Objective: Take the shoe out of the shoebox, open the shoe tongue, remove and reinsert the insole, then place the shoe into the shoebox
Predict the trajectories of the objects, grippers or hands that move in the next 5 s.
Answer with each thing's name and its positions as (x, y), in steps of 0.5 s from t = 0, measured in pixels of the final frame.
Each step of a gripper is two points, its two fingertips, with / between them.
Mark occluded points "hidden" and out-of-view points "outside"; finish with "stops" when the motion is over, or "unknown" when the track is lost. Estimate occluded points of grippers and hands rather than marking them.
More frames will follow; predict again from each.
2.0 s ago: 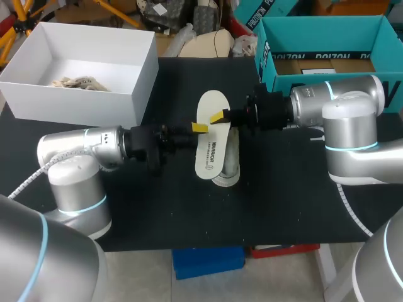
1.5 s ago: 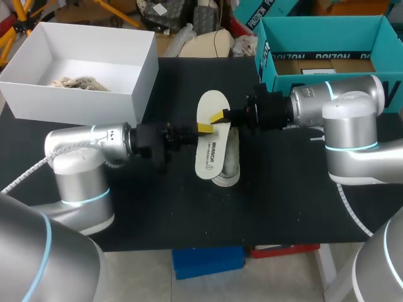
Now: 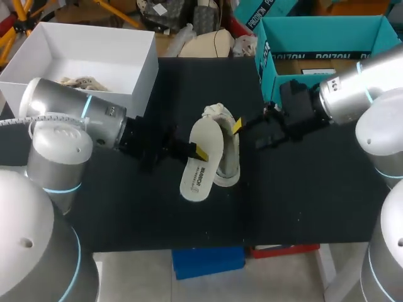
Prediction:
white insole: (203, 159) (200, 165) (199, 171) (206, 174) (215, 173) (217, 170) (220, 167) (222, 163) (223, 158) (224, 153) (224, 149)
robot's left gripper: (207, 159)/(206, 160) (204, 158)/(203, 160) (204, 171)/(202, 173) (208, 176)/(207, 177) (220, 174)/(218, 175) (227, 167)/(226, 168) (225, 157)/(223, 159) (234, 153)/(217, 172) (228, 171)/(222, 176) (225, 165)/(223, 167) (224, 158)/(223, 160)
robot's right gripper: (232, 131)/(252, 145) (239, 132)/(259, 145) (252, 142)/(276, 149) (265, 148)/(290, 154) stops

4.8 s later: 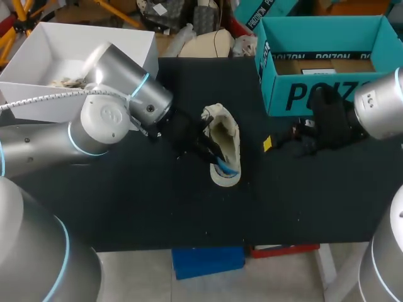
robot's left gripper: (225, 162)/(223, 163) (223, 154)/(222, 156) (222, 156)/(220, 157) (226, 159)/(221, 162) (244, 136)/(219, 151) (226, 153)/(219, 154) (220, 165)/(220, 165) (230, 170)/(230, 170) (228, 114)/(228, 114) (209, 87)/(209, 87) (219, 121)/(219, 121)

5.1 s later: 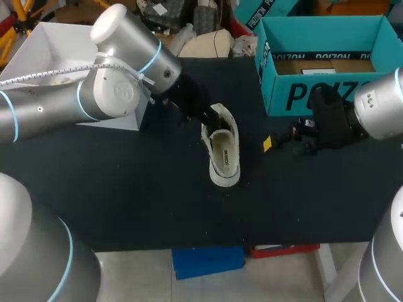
robot's left gripper: (219, 125)/(219, 125) (222, 130)/(222, 130) (216, 108)/(212, 113) (207, 103)/(190, 121) (209, 100)/(187, 125) (209, 100)/(187, 125) (209, 100)/(187, 125) (209, 104)/(186, 120) (210, 121)/(195, 125) (213, 129)/(199, 132) (215, 140)/(202, 142)

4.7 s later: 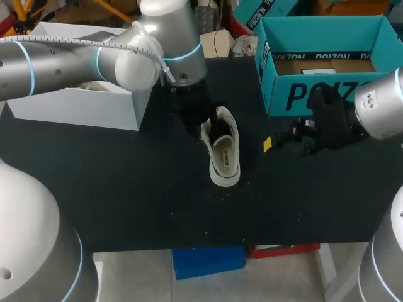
white canvas shoe: (222, 144) (223, 138) (225, 132) (190, 90) (150, 42) (108, 32) (87, 45) (90, 55) (96, 64) (98, 69) (99, 71)
white insole: (222, 148) (224, 142) (226, 136) hidden hidden hidden hidden hidden hidden hidden hidden
robot's left gripper: (215, 135)/(201, 138) (216, 143)/(205, 145) (214, 133)/(213, 133) (207, 81)/(206, 82) (149, 30)/(148, 30) (101, 38)/(100, 39) (84, 56)/(84, 57) (89, 65)/(89, 66) (97, 74)/(97, 74) (103, 66)/(100, 76) (104, 48)/(96, 71)

